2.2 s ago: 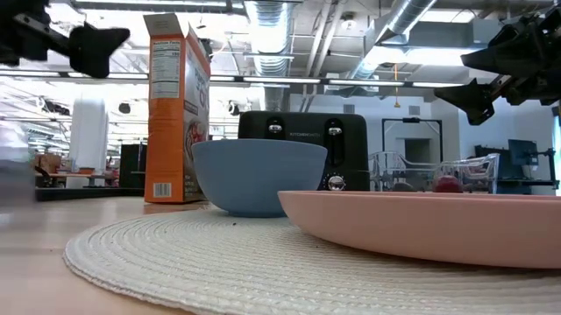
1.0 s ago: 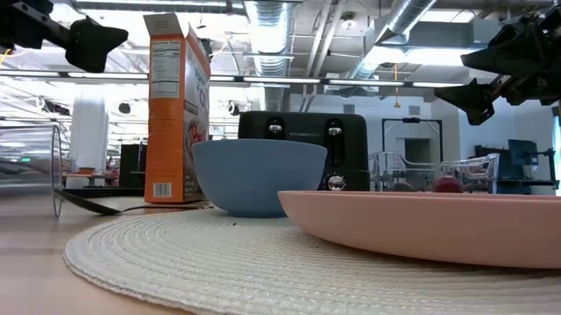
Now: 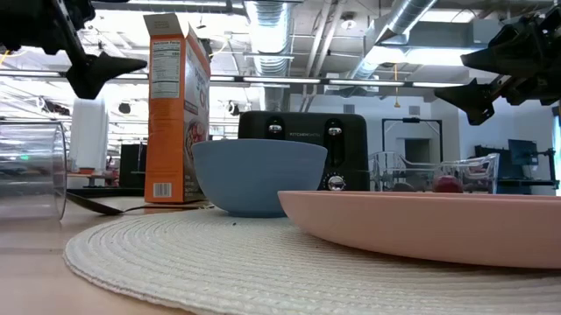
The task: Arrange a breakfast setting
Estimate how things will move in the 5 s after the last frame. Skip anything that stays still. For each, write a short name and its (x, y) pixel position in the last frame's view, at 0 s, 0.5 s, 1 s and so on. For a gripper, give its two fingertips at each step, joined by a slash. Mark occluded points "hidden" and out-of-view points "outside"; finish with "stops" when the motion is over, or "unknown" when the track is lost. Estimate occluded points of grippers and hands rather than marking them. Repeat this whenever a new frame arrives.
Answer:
robot's left gripper: (145, 62)/(128, 2) (144, 92)/(146, 42) (139, 103)/(141, 45) (127, 135)/(141, 79) (124, 115)/(143, 83) (129, 153)/(154, 131) (121, 187)/(148, 173) (125, 186)/(148, 175) (126, 200)/(151, 191) (125, 211)/(149, 207) (129, 206)/(145, 203)

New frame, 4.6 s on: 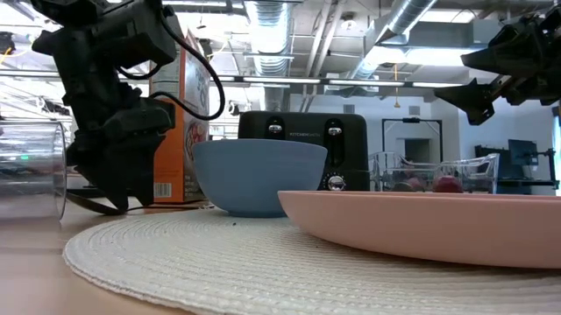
metal spoon: (128, 204) (128, 204) (128, 204) (127, 204) (122, 203) (125, 192) (133, 172) (141, 153) (131, 138) (145, 155) (142, 171)
robot's left gripper: (125, 211)/(148, 208) (132, 207)/(147, 205) (145, 209)/(155, 207) (145, 209)/(147, 209) (144, 209)/(145, 209) (144, 202)/(144, 202) (162, 172)/(162, 172) (166, 168)/(166, 168) (157, 153)/(157, 153) (170, 172)/(170, 172) (167, 182)/(167, 182)

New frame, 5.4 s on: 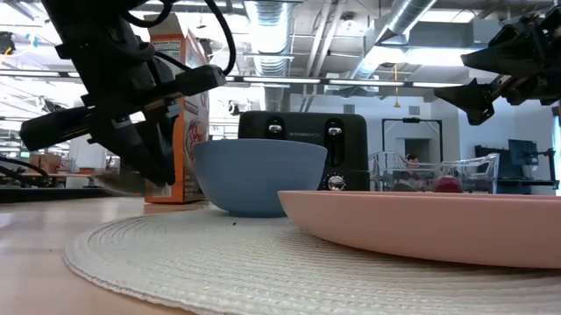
metal spoon: (140, 185) (116, 208) stops
robot's left gripper: (167, 182)/(171, 180) (163, 183)/(180, 177) (137, 145)/(153, 140) (61, 64)/(67, 48) outside outside outside outside outside outside outside

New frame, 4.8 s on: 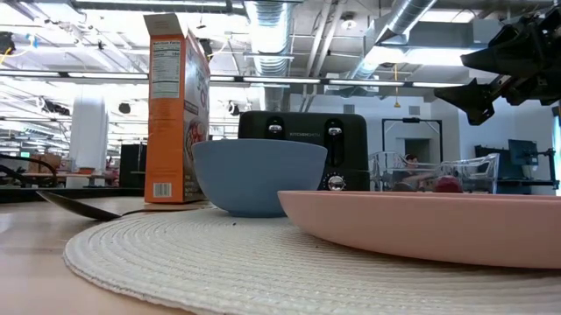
robot's right gripper: (457, 64)/(433, 95) (457, 64)/(433, 95) (457, 64)/(433, 95) (457, 64)/(433, 95) (457, 64)/(433, 95) (457, 63)/(433, 94) (455, 61)/(432, 93) outside/(433, 43) outside outside outside

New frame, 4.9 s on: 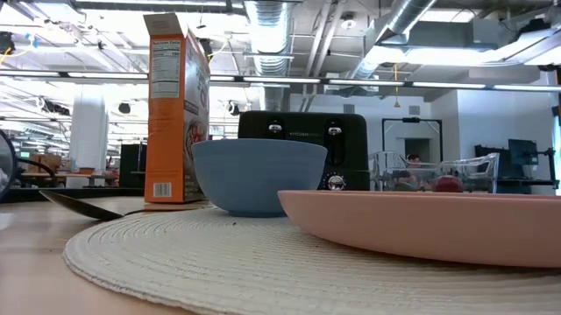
clear plastic cup: (0, 166) (0, 164) hidden hidden hidden hidden hidden (0, 164) (8, 168) (21, 171) (37, 171)
robot's right gripper: outside outside outside outside outside outside outside outside outside (14, 54)/(15, 114) (48, 81)/(51, 132)

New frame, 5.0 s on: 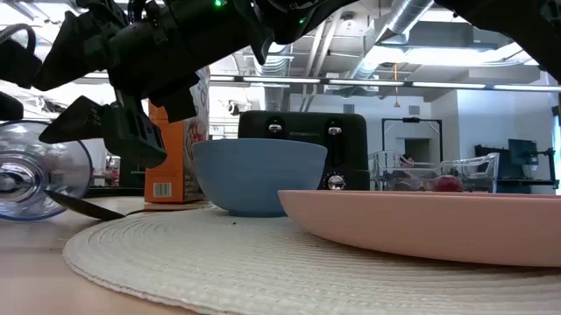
clear plastic cup: (37, 171) (54, 171) (60, 171) (51, 158) (54, 136) (75, 99) (96, 62) (116, 40) (133, 40) (195, 66) (291, 54)
robot's left gripper: outside outside (6, 166)/outside outside outside outside outside outside outside outside outside
robot's right gripper: (48, 81)/(51, 132) (62, 96)/(67, 139) (67, 110)/(71, 136) (63, 102)/(63, 102) (50, 85)/(50, 85) outside outside outside outside (227, 25)/(227, 25) (313, 10)/(313, 11)

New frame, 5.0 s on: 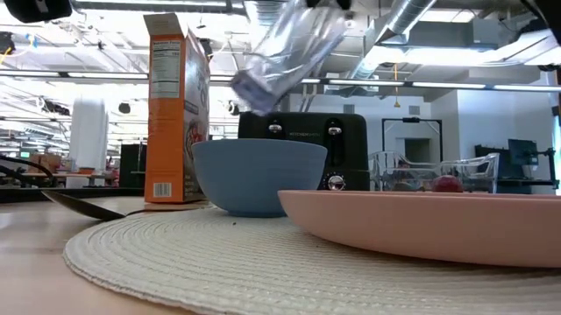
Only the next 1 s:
clear plastic cup: (291, 54) (365, 77) (439, 100)
robot's right gripper: (313, 10)/(313, 11) (366, 3)/(367, 4) (438, 49)/(439, 50)

